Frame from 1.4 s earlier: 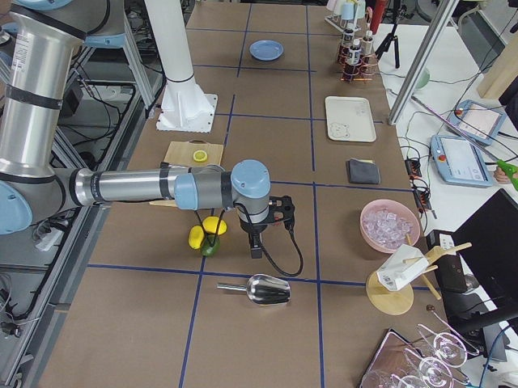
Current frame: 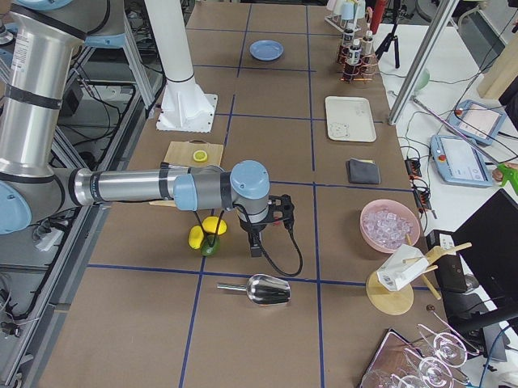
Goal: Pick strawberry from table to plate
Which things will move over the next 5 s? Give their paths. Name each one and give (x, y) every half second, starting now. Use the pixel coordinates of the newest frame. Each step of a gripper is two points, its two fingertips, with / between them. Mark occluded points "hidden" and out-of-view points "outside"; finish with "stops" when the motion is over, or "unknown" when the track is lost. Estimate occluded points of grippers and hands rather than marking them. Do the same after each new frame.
blue plate: (266, 50) (266, 50) (266, 50) (266, 50) (266, 50) (267, 50) (267, 51) (274, 54) (276, 68) (273, 88) (270, 109)
robot's left gripper: outside outside outside/(285, 3) (284, 23)/(278, 27) (279, 33)/(273, 38) (278, 39)/(272, 43) (275, 44)/(273, 45) (277, 45)/(277, 45) (280, 55)/(280, 55) (269, 87)/(269, 87) (266, 102)/(267, 102)

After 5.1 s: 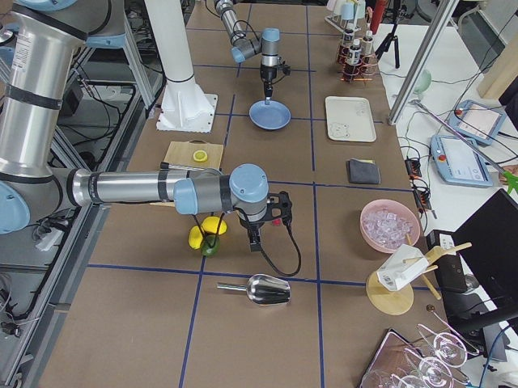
robot's left gripper: (266, 103)/(267, 104) (267, 104)/(267, 104) (269, 101)/(269, 102) (271, 101)/(271, 101) (271, 100)/(272, 101) (272, 93)/(273, 95) (272, 89)/(273, 90) stops
robot's right gripper: (252, 217)/(255, 244) (253, 216)/(256, 243) (253, 216)/(256, 243) (253, 216)/(256, 243) (253, 216)/(256, 243) (256, 214)/(258, 239) (268, 210)/(269, 232) (277, 207)/(277, 229) (277, 208)/(276, 228) (276, 215)/(275, 228) (277, 207)/(276, 214)

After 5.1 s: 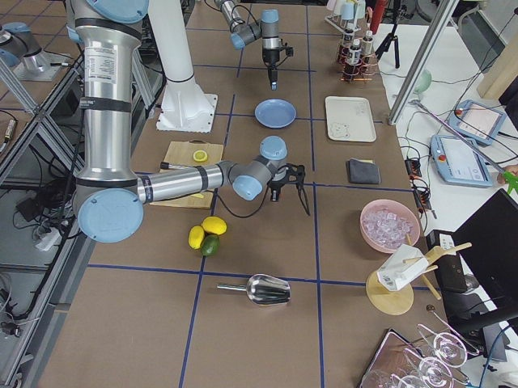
robot's left gripper: (272, 88)/(274, 90) (277, 80)/(277, 82) (279, 67)/(280, 68) (278, 65)/(278, 66) (277, 66)/(277, 67) (277, 66)/(277, 68) (277, 67)/(277, 68) (277, 67)/(278, 69) (277, 67)/(278, 68) (281, 58)/(280, 61) (290, 32)/(288, 35)
robot's right gripper: (277, 193)/(276, 199) (272, 136)/(270, 142) (271, 110)/(268, 115) (273, 111)/(270, 116) (273, 113)/(270, 117) (275, 113)/(272, 117) (276, 114)/(273, 118) (276, 113)/(272, 119) (278, 107)/(269, 119) (272, 117)/(265, 132) (268, 159)/(265, 177)

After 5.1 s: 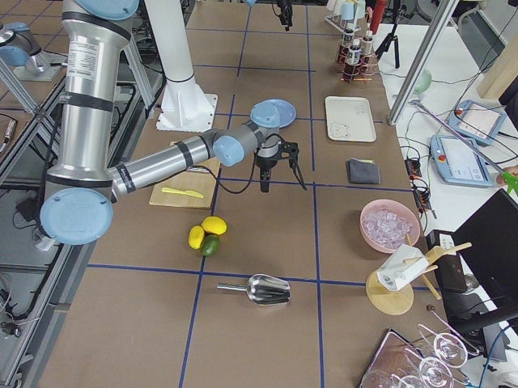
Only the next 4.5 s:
robot's left gripper: (291, 26)/(288, 30) (289, 7)/(284, 14) outside outside stops
robot's right gripper: (267, 172)/(265, 192) (259, 210)/(262, 234) (253, 226)/(256, 252) (252, 228)/(255, 255) (253, 226)/(256, 252) stops

